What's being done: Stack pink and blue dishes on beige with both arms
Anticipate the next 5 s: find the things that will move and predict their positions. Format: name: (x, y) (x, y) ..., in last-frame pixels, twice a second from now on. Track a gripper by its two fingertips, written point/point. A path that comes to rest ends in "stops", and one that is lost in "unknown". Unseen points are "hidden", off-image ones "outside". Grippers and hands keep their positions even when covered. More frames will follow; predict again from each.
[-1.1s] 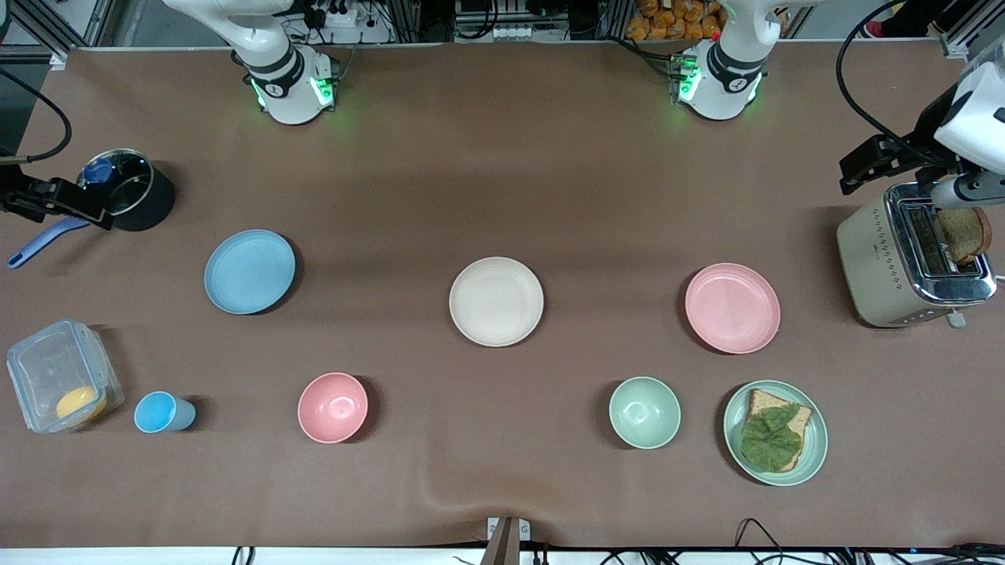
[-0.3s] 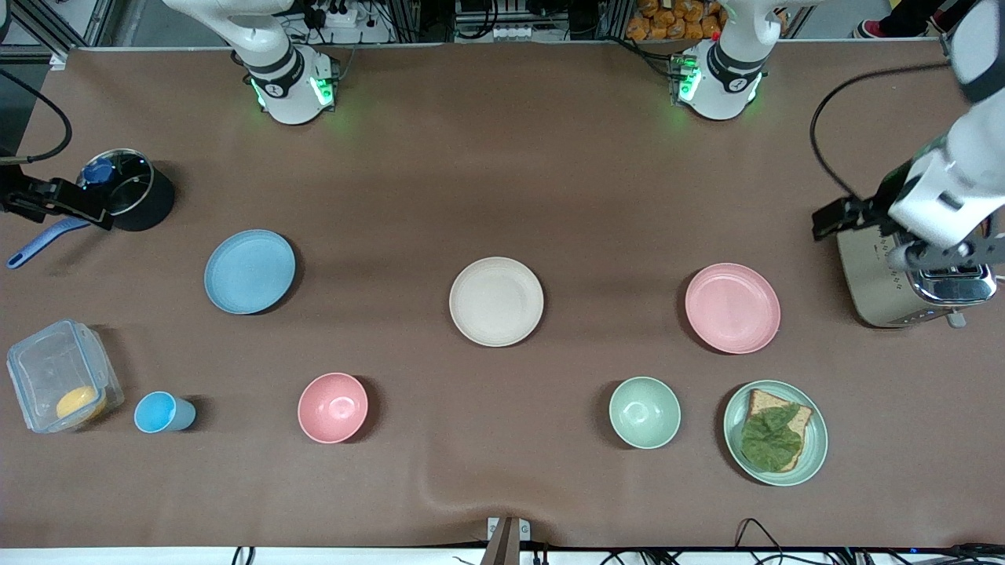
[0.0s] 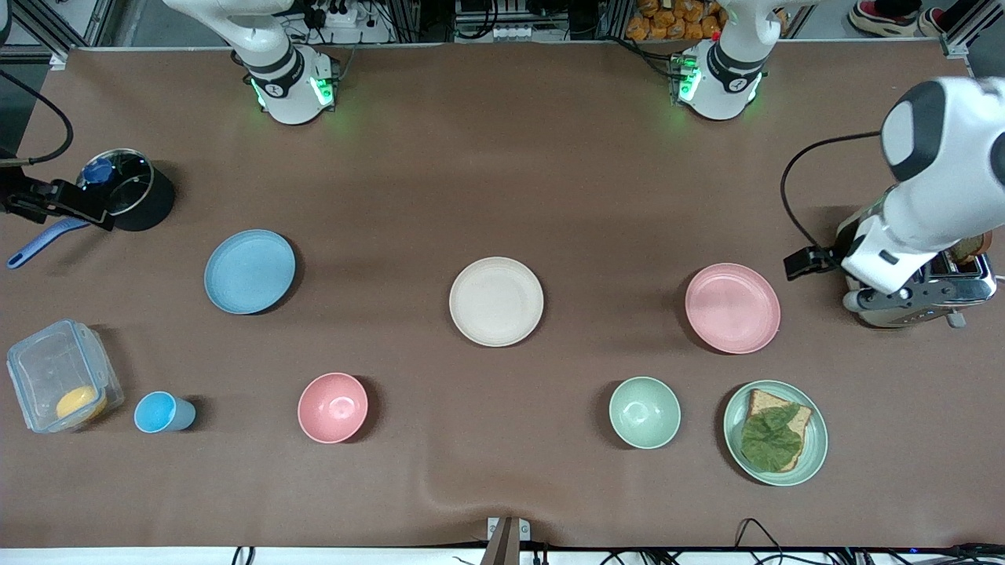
pink plate: (732, 308) (732, 308) (732, 308) (732, 308) (732, 308) (730, 315) (710, 318) (642, 306) (573, 294) (520, 286) (502, 288)
robot's left gripper: (790, 277)/(842, 271) (779, 293)/(823, 285) (765, 309)/(804, 301) (759, 311)/(790, 304) (758, 309)/(785, 303) (770, 309)/(773, 308) (764, 318)/(767, 317) (719, 316)/(721, 315) (624, 289)/(626, 289) (561, 278)/(563, 278) (546, 281)/(548, 281)
robot's right gripper: (49, 218)/(110, 225) (64, 230)/(121, 237) (104, 263)/(150, 264) (141, 280)/(178, 276) (174, 288)/(208, 284) (192, 288)/(225, 283) (212, 287)/(228, 284) (222, 283)/(224, 282) stops

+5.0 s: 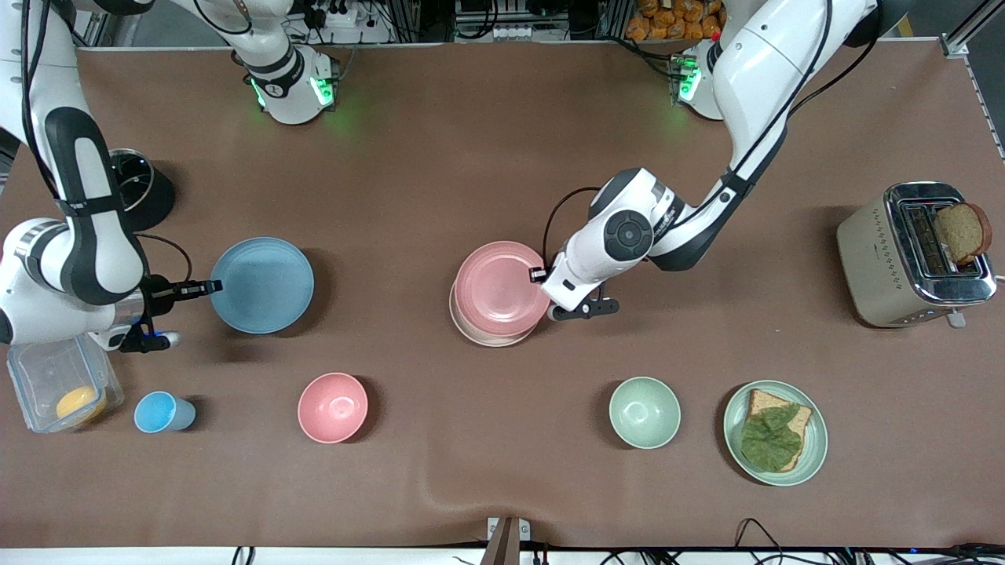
blue plate: (261, 286) (269, 286) (279, 289) (298, 289) (358, 284) (401, 287) (444, 290) (485, 294) (492, 298) stops
robot's left gripper: (546, 281)/(548, 281) (541, 286)/(543, 286) (539, 288)/(540, 288) (532, 297)/(549, 295) (650, 303)/(700, 294) (777, 271)/(836, 259) (804, 251)/(868, 240) (821, 250)/(887, 243) (830, 246)/(898, 239) (840, 244)/(910, 240) (836, 241)/(907, 240)
robot's right gripper: (217, 285)/(219, 285) (225, 285)/(227, 285) (235, 285)/(237, 285) (249, 284)/(251, 284) (307, 278)/(309, 278) (383, 272)/(385, 272) (435, 278)/(436, 278) (443, 287)/(445, 287) (450, 290)/(462, 291) (427, 295)/(461, 299) (350, 300)/(386, 305)

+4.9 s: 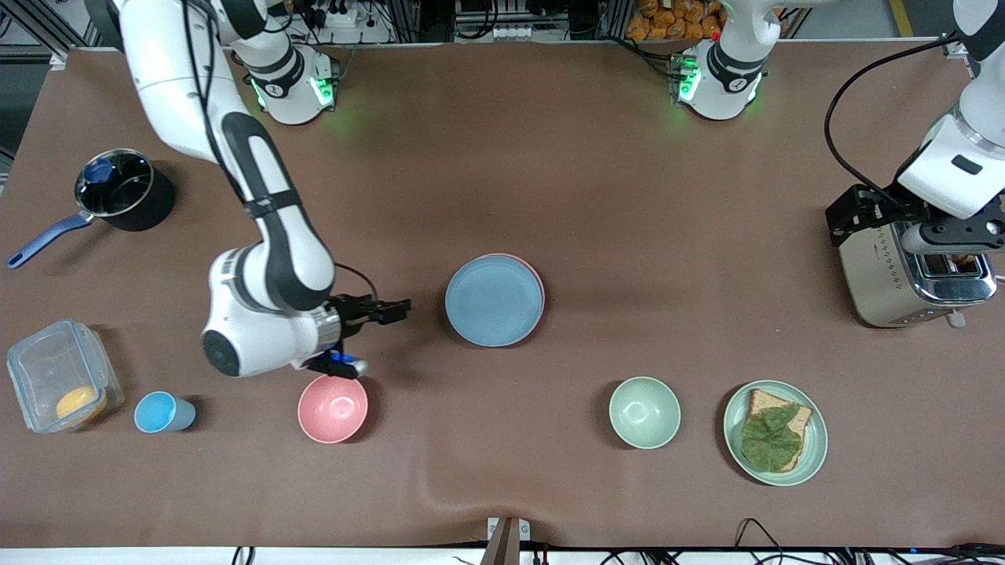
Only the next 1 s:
robot's left gripper: (836, 242)/(908, 240) (832, 230)/(903, 229) (825, 219)/(893, 219)
robot's right gripper: (372, 299)/(407, 303) (279, 300)/(320, 305) (174, 289)/(220, 295)

